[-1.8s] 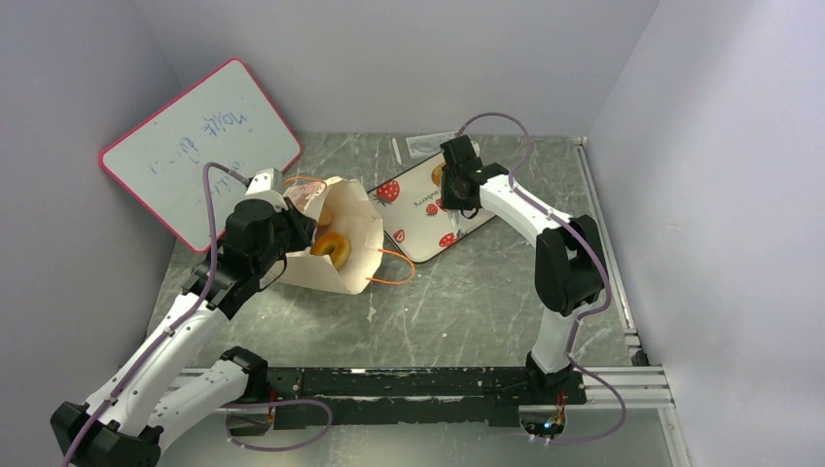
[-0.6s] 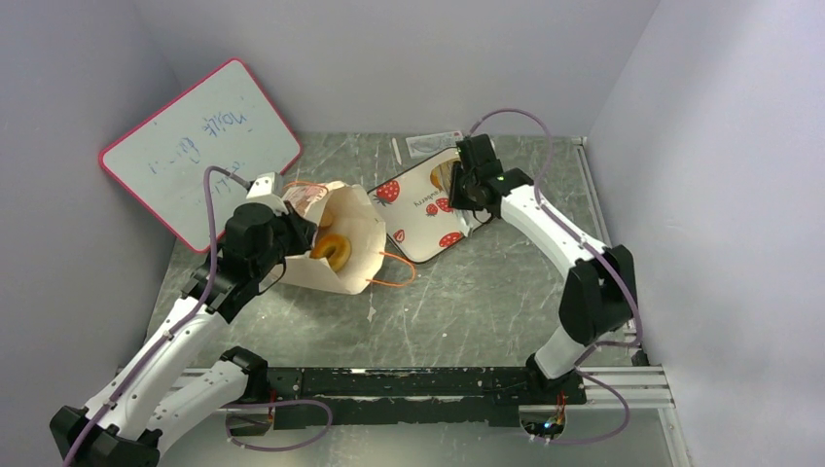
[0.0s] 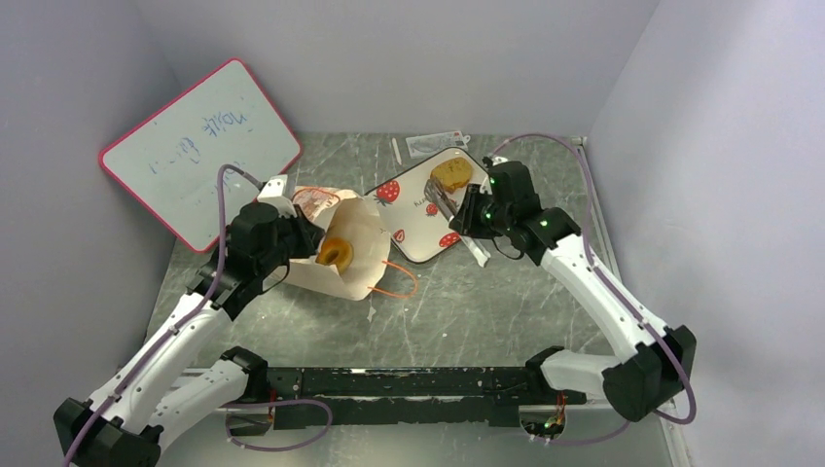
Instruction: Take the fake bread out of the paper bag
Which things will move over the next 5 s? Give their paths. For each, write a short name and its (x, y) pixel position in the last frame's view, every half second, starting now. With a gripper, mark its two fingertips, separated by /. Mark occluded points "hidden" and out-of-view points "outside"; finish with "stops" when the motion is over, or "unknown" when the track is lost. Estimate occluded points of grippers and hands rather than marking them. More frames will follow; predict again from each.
metal tongs with white handles: (458, 224) (445, 248) (430, 272) (414, 277) (406, 274) (403, 268) (397, 264) (392, 267) (389, 272) (382, 265) (392, 258)
robot's left gripper: (322, 231)/(324, 231) (325, 241)/(326, 241) (330, 236)/(331, 236) (335, 229)/(336, 229) (336, 227)/(337, 227) (338, 228)/(339, 228) (342, 231)/(343, 231) (345, 234)/(346, 234) (346, 236)/(347, 236) (346, 238)/(347, 238) (336, 234)/(337, 234)
robot's right gripper: (452, 225)/(461, 226) (442, 251)/(450, 250) (427, 277)/(434, 276) (409, 280)/(416, 281) (404, 276)/(413, 279) (401, 268)/(411, 273) (395, 265)/(404, 272) (390, 267)/(398, 275) (384, 272)/(393, 280) (374, 264)/(379, 269) (390, 261)/(393, 263)

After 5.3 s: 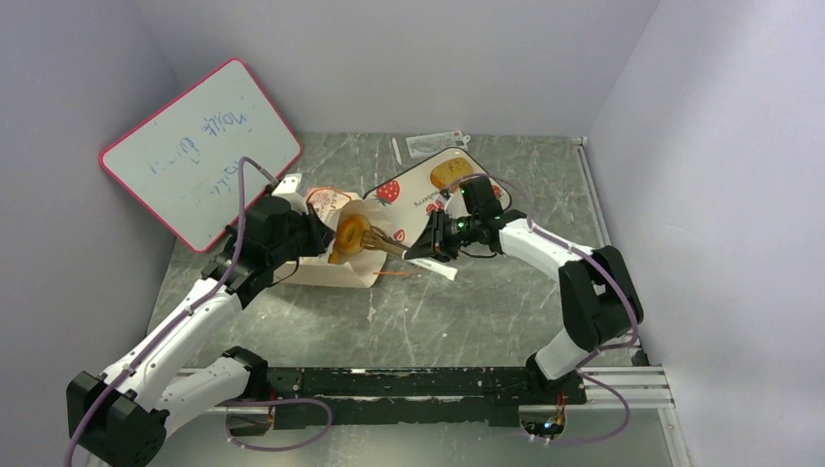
metal tongs with white handles: (409, 254) (428, 253) (433, 236) (434, 222) (430, 230) (435, 239) (440, 239) (447, 241) (441, 252) (430, 268) (417, 269)
orange ring-shaped bread: (352, 233) (374, 226) (384, 204) (391, 187) (392, 197) (398, 198) stops
orange round bread: (329, 254) hidden hidden (318, 259) (322, 263) (324, 266) (323, 268) (320, 271) hidden hidden hidden
robot's left gripper: (334, 233)/(335, 233) (330, 231)/(332, 230) (327, 232)/(328, 232) (323, 237)/(325, 237) (323, 242)/(325, 242) (323, 244)/(325, 244) (323, 246)/(324, 246) (325, 255)/(326, 255) (333, 254)/(334, 254) (341, 247)/(342, 247) (345, 247)/(346, 247)
robot's right gripper: (407, 257)/(411, 260) (425, 256)/(429, 258) (439, 239)/(443, 241) (427, 225)/(431, 228) (425, 233)/(429, 236) (432, 242)/(440, 249) (437, 238)/(445, 245) (445, 242)/(453, 248) (437, 253)/(445, 258) (430, 270)/(438, 275) (412, 276)/(420, 280)

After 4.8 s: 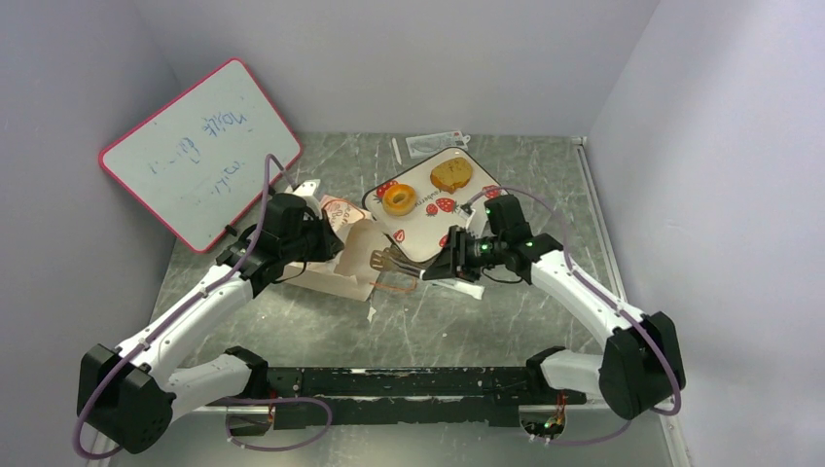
metal tongs with white handles: (427, 273) (402, 261) (392, 258) (382, 255) (374, 254) (392, 257) (417, 260) (434, 251) (442, 231) (449, 215) (449, 218)
orange oval bread roll: hidden hidden hidden hidden hidden (358, 231) (369, 225) (386, 212) (403, 193) (418, 177) (422, 179)
robot's left gripper: (343, 246)/(344, 246) (347, 248)/(348, 248) (349, 250)/(350, 250) (350, 249)/(351, 249) (351, 249)/(352, 250) (341, 241)/(342, 241) (330, 231)/(331, 230) (320, 231)/(321, 231) (316, 233)/(317, 232) (314, 236)/(316, 236) (320, 241)/(321, 241)
robot's right gripper: (424, 277)/(432, 281) (401, 263)/(410, 269) (388, 255)/(397, 262) (380, 255)/(389, 262) (373, 256)/(377, 258) (393, 258)/(395, 259) (418, 261)/(421, 263) (441, 259)/(445, 261) (448, 237)/(453, 239) (447, 210)/(452, 212) (447, 217)/(452, 219)

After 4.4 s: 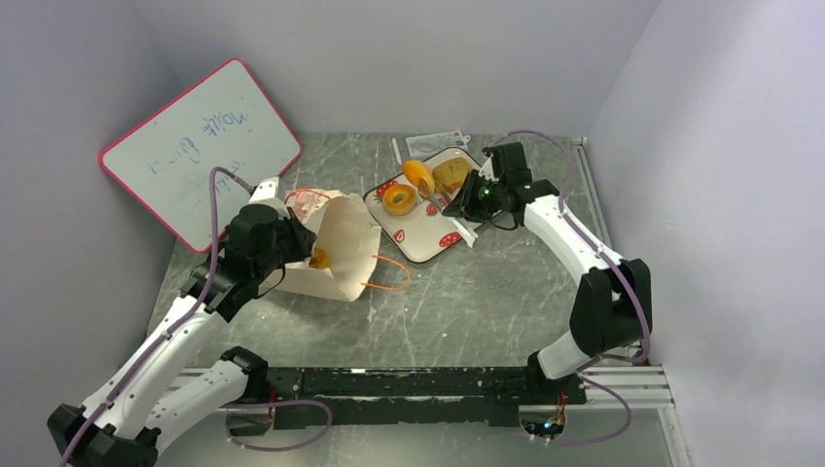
metal tongs with white handles: (449, 214) (449, 217) (449, 220) (449, 223) (445, 230) (439, 238) (437, 241) (436, 242) (436, 243) (438, 243) (443, 244)
orange oval bread roll: (418, 177) (421, 179) (425, 181) (428, 184) (430, 184) (430, 184) (430, 185) stops
robot's left gripper: (314, 235)/(316, 235) (319, 241)/(321, 241) (320, 243)/(321, 243) (320, 243)/(321, 243) (321, 244)/(322, 244) stops
robot's right gripper: (447, 214)/(452, 216) (447, 214)/(453, 216) (445, 217)/(454, 220) (445, 225)/(456, 229) (445, 225)/(458, 231) (444, 227)/(458, 233) (445, 234)/(459, 240) (426, 245)/(452, 248) (428, 247)/(454, 248) (429, 251)/(450, 250) (438, 255)/(452, 255)

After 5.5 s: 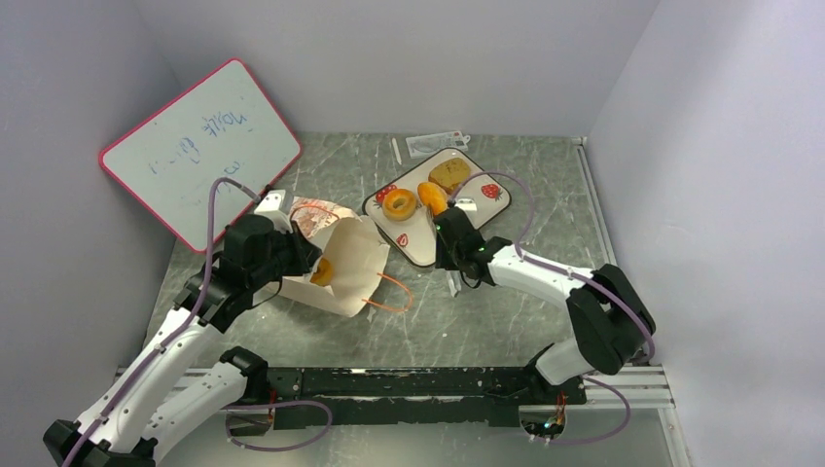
metal tongs with white handles: (446, 248) (443, 239) (440, 233) (439, 229) (443, 235) (448, 241) (455, 248) (453, 262) (434, 279) (402, 282) (383, 290)
robot's right gripper: (440, 257)/(454, 257) (436, 250)/(450, 251) (433, 235)/(449, 237) (434, 243)/(451, 245) (438, 245)/(454, 247) (444, 247)/(458, 249) (448, 251)/(462, 251) (450, 269)/(463, 266) (436, 292)/(447, 289) (399, 291)/(409, 290) (382, 302)/(393, 305)

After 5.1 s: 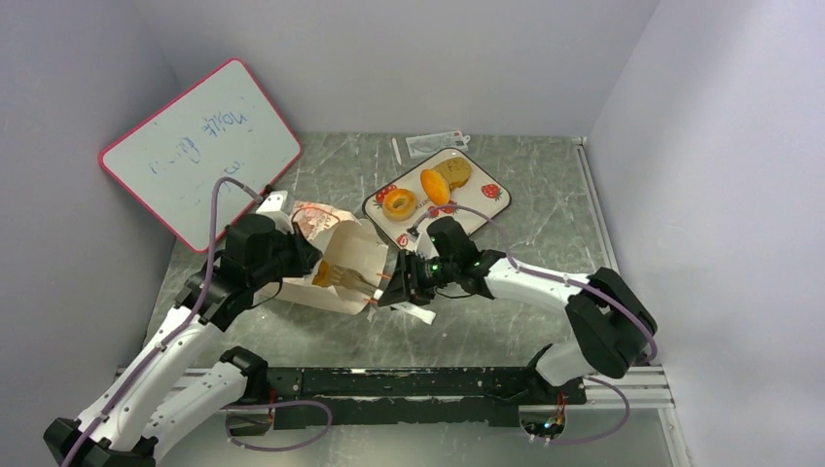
metal tongs with white handles: (379, 293) (375, 295) (369, 291) (362, 291) (358, 289) (377, 284) (404, 280) (426, 259) (447, 233) (468, 208) (439, 199)
orange round bread: (318, 273) (322, 277) (324, 279) (326, 279) (328, 278) (339, 268) (363, 258) (393, 234) (423, 206) (453, 177) (417, 171)
robot's right gripper: (379, 303)/(390, 306) (374, 302)/(384, 308) (367, 295)/(376, 301) (359, 293)/(368, 300) (354, 297)/(359, 300) (375, 292)/(380, 294) (402, 287)/(408, 289) (432, 277)/(439, 279) (446, 235)/(454, 237) (467, 209)/(473, 213) (432, 206)/(439, 209)

